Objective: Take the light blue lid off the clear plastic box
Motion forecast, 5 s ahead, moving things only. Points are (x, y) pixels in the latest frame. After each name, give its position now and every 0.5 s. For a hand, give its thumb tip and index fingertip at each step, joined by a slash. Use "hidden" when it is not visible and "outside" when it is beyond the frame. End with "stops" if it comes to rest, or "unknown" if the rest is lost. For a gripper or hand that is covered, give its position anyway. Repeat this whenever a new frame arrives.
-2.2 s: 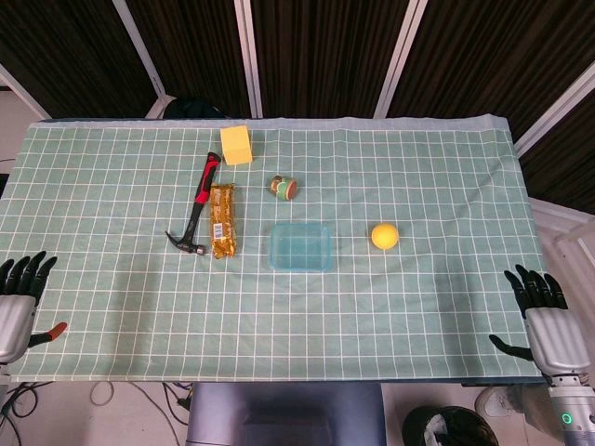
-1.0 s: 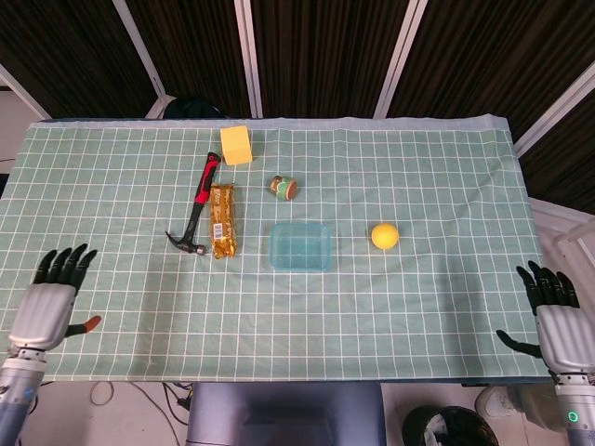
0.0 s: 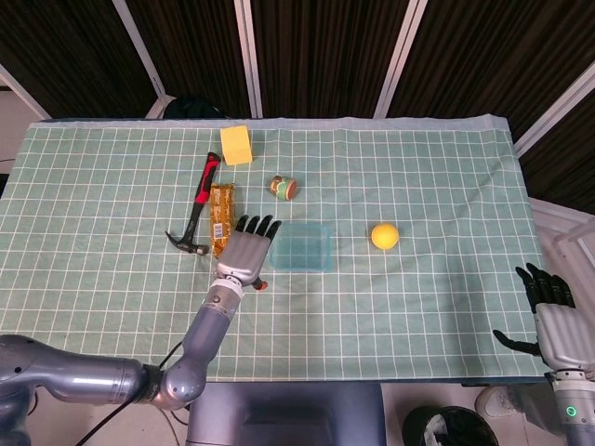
light blue lid: (300, 247) (300, 247) (300, 247) (301, 247) (305, 249) (309, 263) (317, 276) (327, 283) stops
clear plastic box: (300, 248) (300, 248) (300, 248) (301, 248) (305, 250) (309, 264) (316, 276) (326, 283) stops
left robot hand: (266, 285)/(280, 221) (268, 274)/(279, 213) (278, 278)/(292, 220) (289, 277)/(301, 219) (295, 277)/(308, 222) (292, 287)/(315, 237) (295, 297)/(326, 250) (305, 302)/(337, 257) stops
right robot hand: (494, 331)/(517, 268) (492, 333)/(514, 269) (492, 333)/(515, 270) (491, 334)/(515, 271) (490, 334)/(514, 271) (486, 333)/(509, 270) (441, 335)/(455, 272) (372, 341)/(373, 277) (337, 344)/(334, 284) (332, 332)/(329, 276) (333, 317)/(331, 266)

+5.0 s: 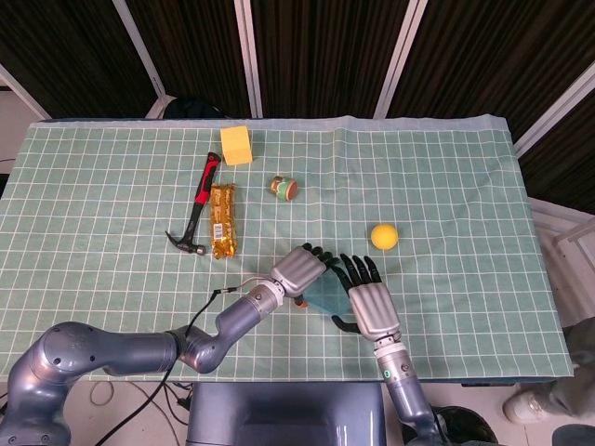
right robot hand: (333, 317)/(331, 266) (337, 322)/(338, 266) (330, 321)/(333, 264) (327, 319)/(331, 262) (329, 319)/(334, 262) (326, 315)/(333, 259) (325, 313)/(334, 256) (325, 309)/(335, 251) (324, 308)/(335, 248) stops

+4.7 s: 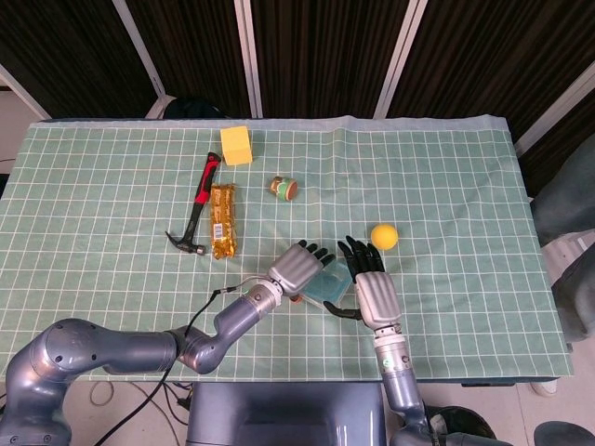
light blue lid: (325, 278) (323, 278) (322, 276) (323, 275) (326, 278) (329, 278) (335, 273) (337, 269) (338, 265) (338, 265) (342, 272)
clear plastic box: (324, 282) (322, 281) (320, 280) (319, 280) (321, 283) (322, 284) (322, 284) (322, 285) (320, 288) (304, 299) (274, 309)
left robot hand: (298, 299)/(335, 256) (298, 300)/(334, 255) (298, 300)/(335, 256) (300, 301)/(335, 256) (302, 304)/(339, 260) (303, 304)/(340, 261) (302, 300)/(342, 253) (298, 296)/(339, 248) (294, 291)/(336, 242) (286, 285)/(328, 235) (277, 276)/(316, 224)
right robot hand: (324, 303)/(338, 242) (324, 306)/(337, 247) (318, 303)/(331, 241) (326, 297)/(336, 237) (334, 291)/(345, 234) (336, 288)/(343, 246) (346, 284)/(347, 266) (350, 280)/(350, 270) (352, 276)/(352, 268) (355, 271)/(357, 260) (362, 269)/(363, 260)

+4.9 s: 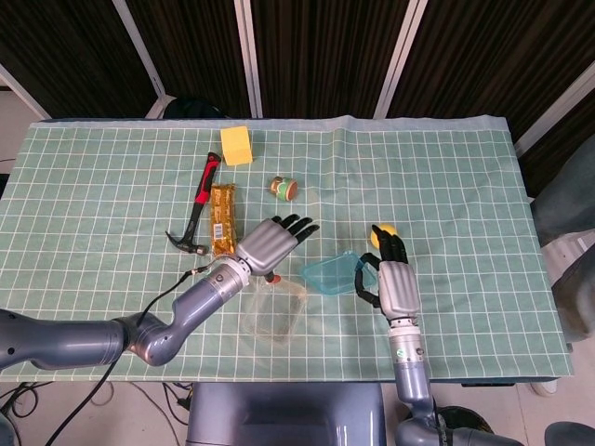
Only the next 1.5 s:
light blue lid: (338, 273) (354, 267) (367, 267) (374, 273)
left robot hand: (279, 279)/(319, 227) (268, 267)/(303, 211) (249, 260)/(277, 199) (200, 276)/(221, 212)
right robot hand: (359, 270)/(360, 261) (374, 262)/(376, 254) (404, 260)/(419, 227) (436, 284)/(459, 227)

